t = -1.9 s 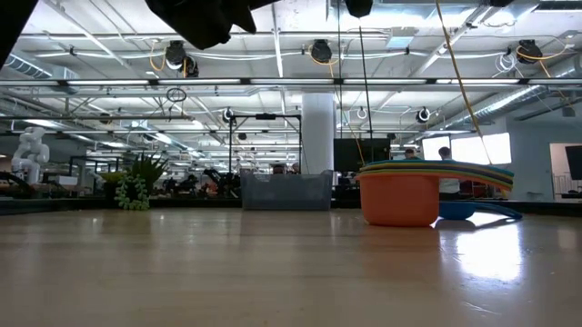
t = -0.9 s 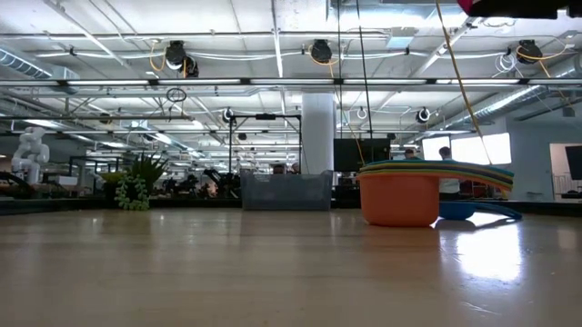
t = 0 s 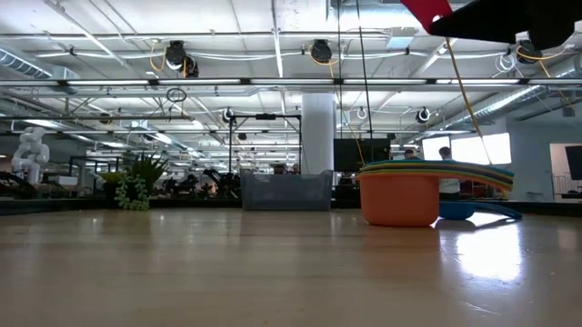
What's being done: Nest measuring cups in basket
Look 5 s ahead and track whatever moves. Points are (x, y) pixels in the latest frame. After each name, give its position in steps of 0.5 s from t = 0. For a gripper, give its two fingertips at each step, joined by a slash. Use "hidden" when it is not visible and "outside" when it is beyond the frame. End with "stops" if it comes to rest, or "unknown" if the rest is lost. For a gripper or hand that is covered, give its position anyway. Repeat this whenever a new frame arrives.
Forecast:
red measuring cup: (417, 0) (407, 0) (400, 2) (400, 2) (399, 2) (404, 1) (416, 1) (424, 0) hidden hidden hidden
robot's right gripper: (430, 31)/(430, 31) (425, 35)/(425, 35) (416, 49)/(416, 49) (416, 49)/(416, 49) (416, 49)/(416, 49) (414, 50)/(414, 50) (419, 42)/(420, 41) outside outside outside outside

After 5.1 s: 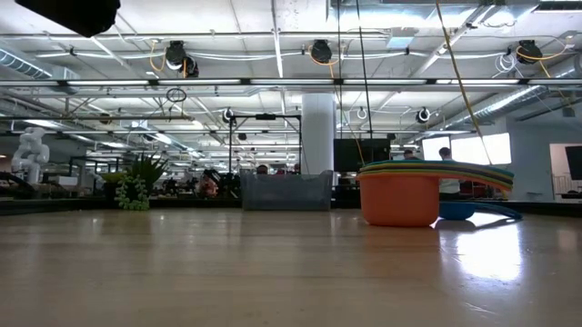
red measuring cup: hidden hidden hidden hidden (426, 0) (431, 29) (429, 72) (424, 104) (418, 125) (412, 129) (410, 132)
robot's left gripper: outside outside outside outside outside (282, 6)/outside (283, 10)/outside (283, 10)/outside (283, 10)/outside stops
robot's right gripper: outside outside outside outside outside outside (483, 26)/(483, 26) (476, 65)/(476, 65) (468, 87)/(468, 87) (455, 94)/(455, 94) (455, 95)/(455, 93)

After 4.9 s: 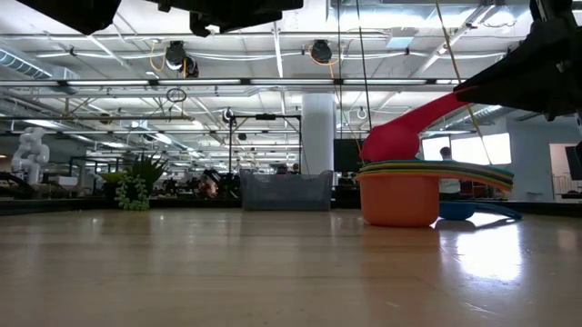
red measuring cup: (410, 131) (412, 136) (415, 141) (418, 145) (420, 158) (422, 168) stops
robot's right gripper: (455, 95)/(455, 93) (456, 98)/(454, 92) (459, 107)/(455, 89) (468, 118)/(459, 91) (495, 139)/(475, 120) (513, 167)/(488, 149) (483, 135)/(469, 122) (484, 176)/(472, 166) (498, 183)/(481, 173) (503, 183)/(484, 174) (514, 194)/(496, 185)

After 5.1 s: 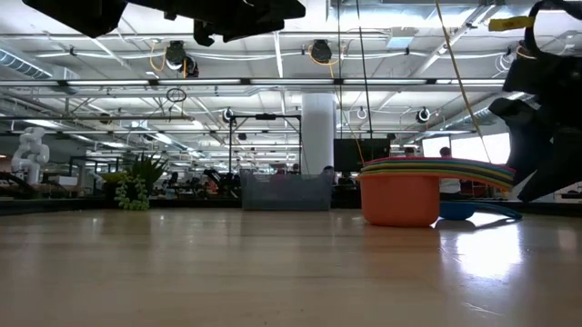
blue measuring cup: (469, 210) (469, 210) (469, 210) (469, 210) (467, 208) (459, 189) (449, 130) (439, 71) (435, 39) (435, 54) (428, 67)
robot's left gripper: (286, 22)/(305, 11) (288, 21)/(307, 8) (288, 20)/(307, 8) (288, 20)/(307, 8) (288, 21)/(307, 8) (288, 21)/(307, 8) (288, 26)/(308, 14) (295, 26)/(315, 15) outside outside (360, 25)/(372, 15)
robot's right gripper: (517, 197)/(500, 187) (517, 195)/(508, 184) (499, 204)/(487, 184) (493, 216)/(482, 194) (491, 222)/(484, 207) (486, 212)/(486, 212) (456, 165)/(456, 165) (444, 88)/(444, 88) (454, 57)/(454, 57) (450, 78)/(450, 78) (448, 89)/(448, 89)

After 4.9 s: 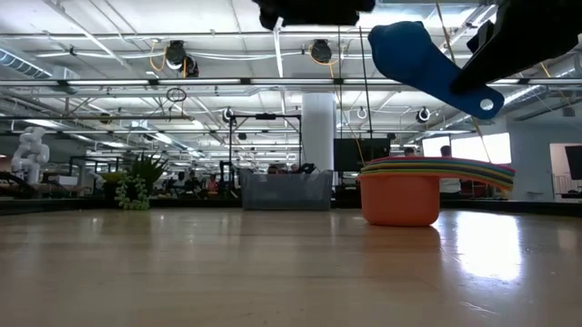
robot's left gripper: (358, 20)/(371, 8) (369, 39)/(378, 31) (377, 37)/(379, 36) (381, 25)/(382, 25) outside outside outside outside outside outside outside
robot's right gripper: (449, 89)/(449, 89) (447, 86)/(447, 86) (447, 87)/(447, 87) (455, 76)/(452, 77) (505, 7)/(481, 24) outside/(481, 7) outside outside outside outside outside

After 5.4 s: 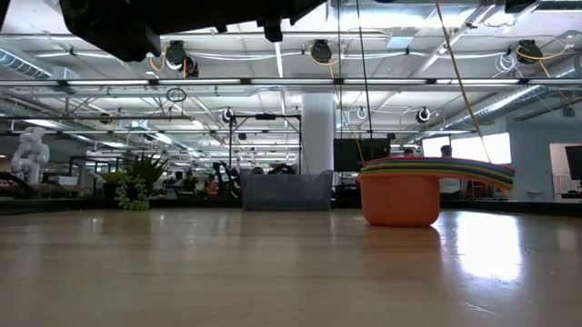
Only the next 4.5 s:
blue measuring cup: (389, 0) hidden hidden hidden (407, 0) hidden hidden hidden (406, 11) (416, 67)
robot's left gripper: outside outside outside outside (331, 10)/outside (302, 46)/(317, 34) (299, 46)/(310, 36) (299, 46)/(309, 36) (297, 51)/(308, 42) (297, 51)/(308, 42)
robot's right gripper: outside outside outside outside outside outside outside outside outside (480, 25)/(480, 25)

